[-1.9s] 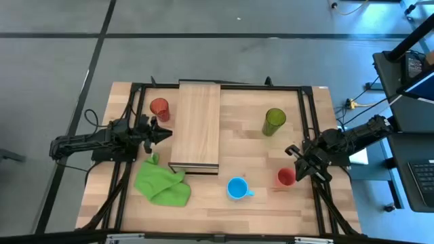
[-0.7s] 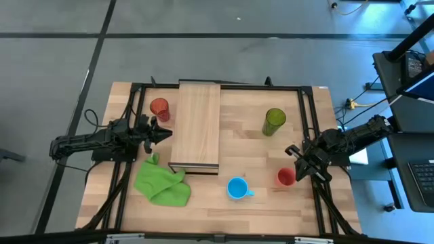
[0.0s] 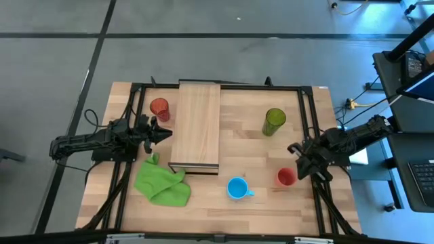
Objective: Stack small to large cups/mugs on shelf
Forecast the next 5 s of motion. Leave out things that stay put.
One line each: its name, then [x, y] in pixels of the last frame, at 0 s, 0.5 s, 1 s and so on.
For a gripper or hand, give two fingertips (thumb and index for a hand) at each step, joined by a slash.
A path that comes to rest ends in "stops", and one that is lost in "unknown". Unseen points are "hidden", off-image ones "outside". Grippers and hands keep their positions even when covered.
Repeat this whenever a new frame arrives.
robot's left gripper: [172, 133]/[172, 134] [172, 133]/[172, 134] [172, 133]/[172, 134] [172, 133]/[172, 134] [172, 133]/[172, 134] [172, 133]/[172, 134] [172, 133]/[172, 134] [172, 128]/[171, 129] [170, 125]/[170, 126] [161, 117]/[160, 119] [159, 116]/[158, 118]
robot's right gripper: [300, 179]/[299, 178] [331, 151]/[331, 150] [338, 142]/[338, 141] [332, 144]/[332, 143] [329, 145]/[329, 144] [333, 146]/[332, 145] [331, 144]/[330, 143] [337, 136]/[337, 135] [332, 138]/[332, 137] stops

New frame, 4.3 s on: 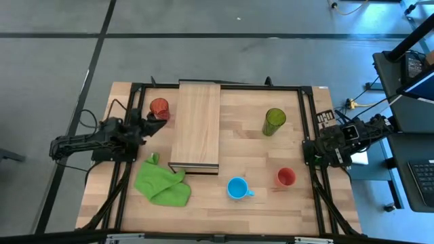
robot's left gripper: [166, 121]/[166, 122] [160, 117]/[159, 119] [156, 113]/[155, 114] [152, 106]/[151, 108] [152, 106]/[151, 108] [152, 106]/[151, 107] [152, 105]/[151, 106] [156, 106]/[155, 107] [157, 110]/[156, 112] [157, 114]/[156, 116] [159, 117]/[158, 118]
robot's right gripper: [331, 139]/[330, 138] [330, 139]/[330, 138] [330, 139]/[330, 138] [333, 137]/[332, 135] [343, 158]/[343, 157] [344, 146]/[344, 145] [324, 123]/[324, 122] [297, 76]/[298, 75] [275, 93]/[278, 92] [284, 98]/[292, 97] [279, 116]/[286, 113]

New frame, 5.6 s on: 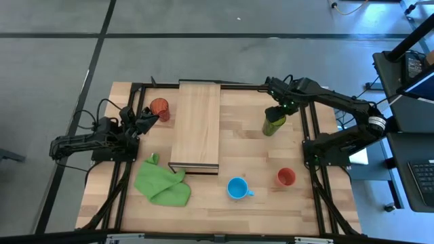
green translucent tumbler: [273, 122] [261, 110] [234, 99] [211, 88] [202, 76] [205, 74] [205, 79] [201, 82] [199, 87] stops
robot's left gripper: [159, 116]/[158, 118] [159, 115]/[158, 116] [160, 115]/[159, 116] [161, 117]/[160, 118] [151, 109]/[150, 111] [160, 106]/[160, 108] [154, 103]/[155, 104] [158, 94]/[160, 95] [170, 87]/[172, 88] [182, 88]/[182, 89] [189, 91]/[190, 92]
robot's right gripper: [279, 116]/[284, 114] [283, 105]/[284, 104] [242, 86]/[242, 86] [221, 79]/[221, 79] [213, 73]/[213, 72] [219, 68]/[220, 67] [217, 75]/[217, 75] [212, 74]/[213, 74] [209, 81]/[209, 80] stops

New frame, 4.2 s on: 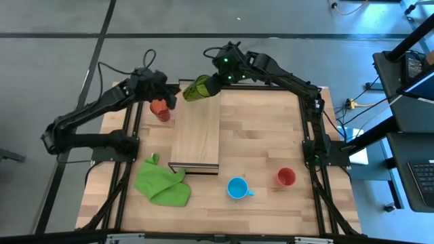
robot's left gripper: [180, 89]/[181, 90] [182, 87]/[183, 88] [191, 92]/[191, 93] [191, 93]/[191, 94] [190, 97]/[190, 98] [191, 98]/[192, 98] [190, 99]/[190, 100] [180, 100]/[181, 101] [159, 106]/[160, 107] [152, 116]/[153, 120] [155, 114]/[155, 118]
robot's right gripper: [210, 82]/[210, 82] [210, 82]/[211, 82] [213, 81]/[213, 80] [209, 80]/[210, 79] [204, 78]/[205, 77] [200, 78]/[202, 77] [201, 73]/[203, 71] [218, 61]/[220, 59] [222, 91]/[223, 90] [238, 90]/[246, 81] [255, 79]/[266, 71]

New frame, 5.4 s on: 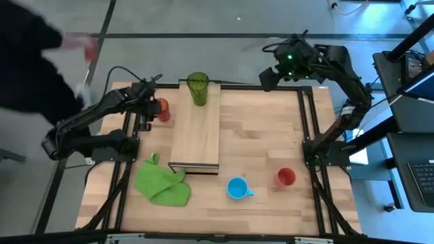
red translucent tumbler: [160, 109] [160, 109] [158, 110] [154, 109] [168, 116] [186, 121] [194, 117] [197, 112] stops
passerby's hand: [93, 37]/[94, 47] [104, 8]/[102, 17] outside outside outside outside outside outside outside outside outside
robot's left gripper: [158, 112]/[158, 117] [160, 114]/[159, 119] [157, 117]/[157, 117] [149, 111]/[149, 111] [165, 126]/[165, 126] [184, 126]/[184, 126] [188, 123]/[188, 123] [193, 118]/[193, 118] stops
robot's right gripper: [262, 74]/[274, 68] [262, 75]/[274, 68] [263, 74]/[274, 67] [266, 71]/[276, 64] [271, 65]/[282, 58] [263, 86]/[271, 78] [260, 90]/[267, 83] stops

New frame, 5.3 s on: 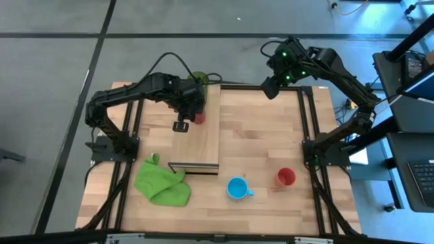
robot's left gripper: [194, 115]/[194, 116] [193, 115]/[193, 117] [194, 116]/[194, 117] [195, 113]/[194, 117] [195, 114]/[194, 118] [191, 106]/[191, 110] [176, 107]/[176, 111] [177, 111]/[178, 113] [185, 112]/[185, 112] stops

